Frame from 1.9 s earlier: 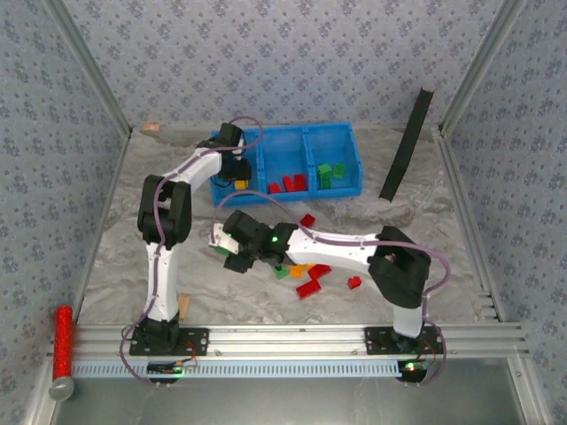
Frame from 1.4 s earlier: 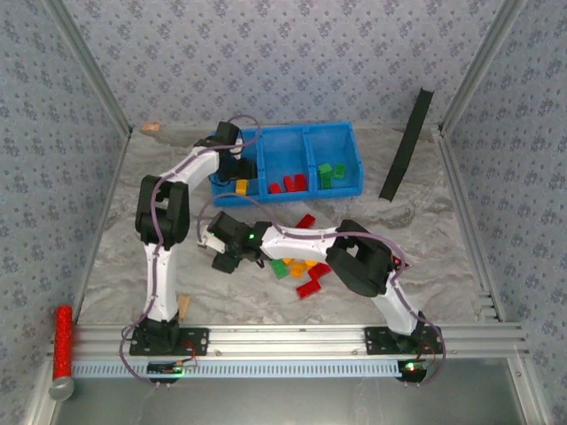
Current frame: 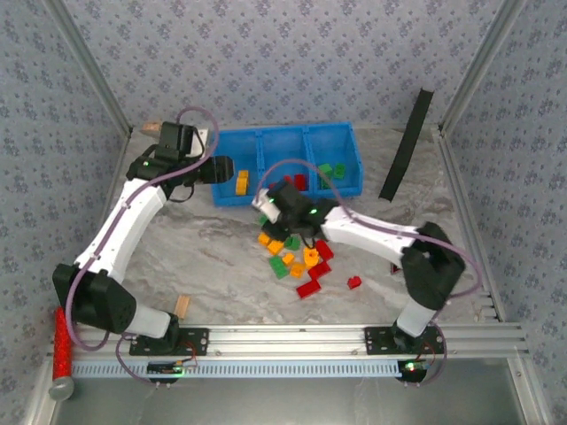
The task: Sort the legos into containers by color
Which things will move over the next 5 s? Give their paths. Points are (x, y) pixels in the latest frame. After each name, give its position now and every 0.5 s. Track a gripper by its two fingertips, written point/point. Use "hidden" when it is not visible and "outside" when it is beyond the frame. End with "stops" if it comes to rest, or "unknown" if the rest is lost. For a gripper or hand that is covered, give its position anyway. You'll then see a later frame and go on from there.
green rectangular brick: (266, 221) (330, 171) hidden hidden (341, 180) stops
yellow brick: (266, 236) (266, 236) (266, 237) (266, 238) (266, 239) hidden hidden hidden hidden hidden (231, 191)
robot's left gripper: (205, 170)/(229, 169) (234, 215)/(256, 217) (247, 228)/(268, 232) (251, 236)/(272, 240) (253, 235)/(273, 239) (251, 238)/(266, 240) (249, 236)/(257, 237) (236, 185)/(246, 185) (232, 178)/(241, 179) (231, 177)/(242, 178) (226, 180)/(242, 181)
robot's right gripper: (268, 228)/(274, 221) (339, 173)/(347, 171) (337, 167)/(345, 166) (326, 173)/(336, 171) (325, 173)/(340, 170) (327, 171)/(343, 166) (323, 193)/(342, 188) (311, 229)/(333, 229) (304, 224)/(326, 232) (297, 223)/(315, 231) (303, 225)/(315, 230)

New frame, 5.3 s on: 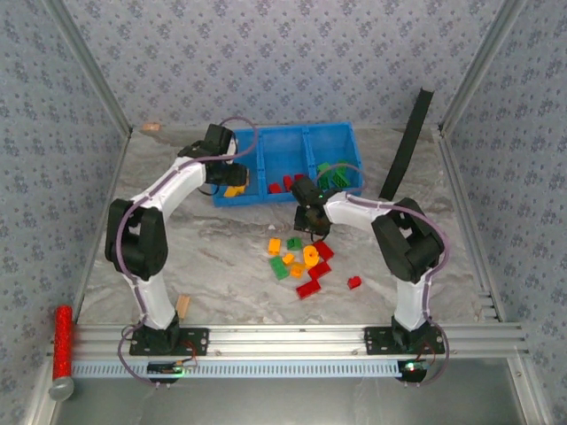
yellow brick: (275, 246) (275, 246) (275, 246) hidden hidden hidden hidden hidden hidden (242, 189) hidden
robot's left gripper: (224, 178)/(240, 179) (245, 216)/(261, 219) (255, 246)/(270, 245) (261, 248)/(277, 248) (266, 249)/(282, 249) (268, 247)/(277, 248) (253, 232)/(262, 233) (235, 184)/(244, 184) (236, 179)/(244, 179) (233, 181)/(246, 181) (228, 187)/(245, 188)
robot's right gripper: (302, 225)/(314, 228) (304, 217)/(313, 217) (296, 193)/(305, 191) (282, 180)/(290, 178) (282, 186)/(294, 182) (293, 185)/(314, 180) (339, 241)/(365, 242) (345, 276)/(372, 283) (344, 282)/(365, 286) (350, 283)/(361, 285) (342, 256)/(352, 256)

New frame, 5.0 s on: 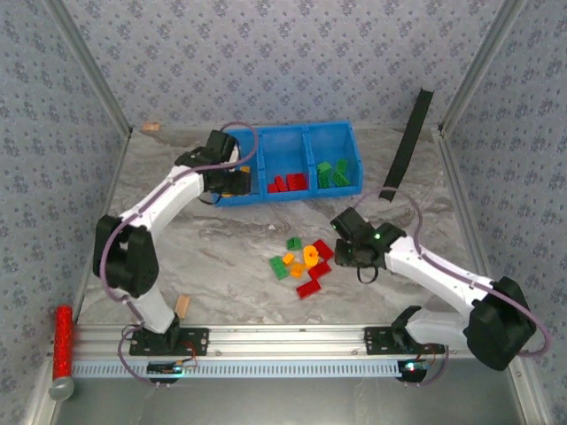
robot's left gripper: (228, 187)/(245, 187) (248, 250)/(265, 250) (261, 257)/(278, 259) (279, 253)/(295, 260) (280, 255)/(296, 263) (287, 257)/(297, 262) (280, 248)/(286, 250) (262, 205)/(268, 206) (235, 177)/(242, 177) (234, 174)/(240, 175) (230, 175)/(243, 176)
robot's right gripper: (342, 256)/(353, 257) (303, 189)/(313, 186) (275, 170)/(283, 167) (278, 174)/(287, 171) (273, 175)/(289, 170) (283, 164)/(304, 158) (322, 217)/(347, 214) (309, 284)/(339, 278) (294, 295)/(324, 283) (295, 295)/(317, 284) (310, 288)/(326, 281)

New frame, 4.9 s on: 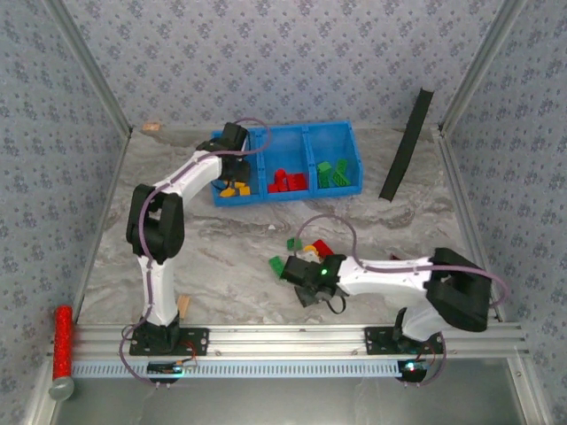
robot's left gripper: (231, 175)/(243, 176) (229, 172)/(244, 173) (250, 212)/(266, 213) (260, 249)/(276, 248) (268, 253)/(285, 254) (286, 268)/(302, 276) (289, 269)/(304, 278) (292, 269)/(303, 277) (290, 261)/(298, 265) (246, 196)/(255, 197) (232, 176)/(241, 176)
robot's right gripper: (307, 293)/(323, 286) (328, 242)/(346, 239) (297, 167)/(314, 160) (276, 162)/(291, 156) (274, 167)/(287, 161) (272, 169)/(291, 160) (274, 156)/(299, 144) (292, 164)/(317, 153) (338, 188)/(368, 184) (311, 251)/(337, 245) (268, 269)/(293, 258)

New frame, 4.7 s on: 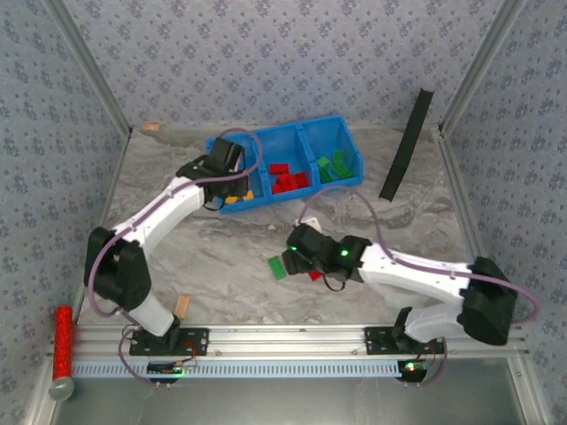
green rectangular brick: (278, 267) hidden hidden hidden (340, 160) (336, 150) hidden hidden (338, 158) stops
robot's left gripper: (233, 185)/(242, 185) (232, 172)/(241, 172) (232, 179)/(242, 180) (229, 178)/(245, 179) (261, 203)/(279, 205) (284, 246)/(303, 247) (294, 256)/(313, 256) (298, 259)/(317, 260) (300, 261)/(317, 261) (300, 261)/(310, 262) (288, 225)/(298, 226)
robot's right gripper: (291, 257)/(317, 249) (261, 276)/(286, 266) (271, 277)/(286, 269) (286, 271)/(295, 266) (340, 199)/(350, 198) (332, 156)/(340, 156) (326, 152)/(336, 152) (326, 160)/(341, 159) (335, 163)/(352, 162) (345, 191)/(366, 192) (329, 239)/(356, 235)

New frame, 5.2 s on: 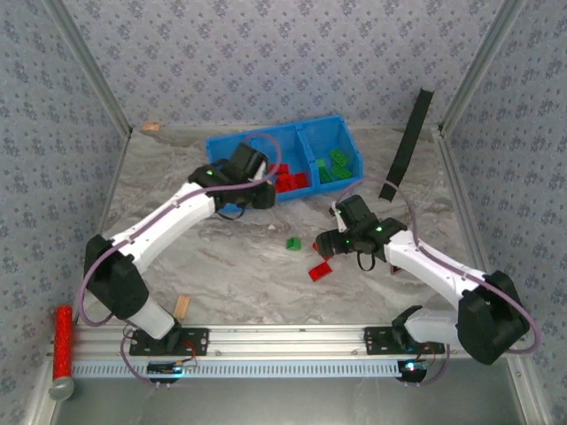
red rectangular brick: (323, 250) hidden hidden (324, 250) (326, 250) hidden hidden hidden (291, 176) stops
robot's left gripper: (261, 198)/(271, 199) (223, 180)/(232, 179) (229, 178)/(238, 176) (230, 183)/(241, 181) (228, 181)/(244, 179) (217, 162)/(237, 161) (212, 216)/(238, 222) (226, 234)/(250, 244) (272, 257)/(292, 275) (307, 264)/(323, 286) (315, 263)/(329, 284)
robot's right gripper: (323, 244)/(348, 237) (313, 255)/(335, 246) (316, 252)/(332, 245) (320, 249)/(328, 245) (321, 249)/(329, 245) (320, 232)/(328, 229) (303, 177)/(311, 174) (279, 157)/(287, 153) (280, 170)/(288, 167) (280, 173)/(293, 168) (280, 168)/(298, 160)

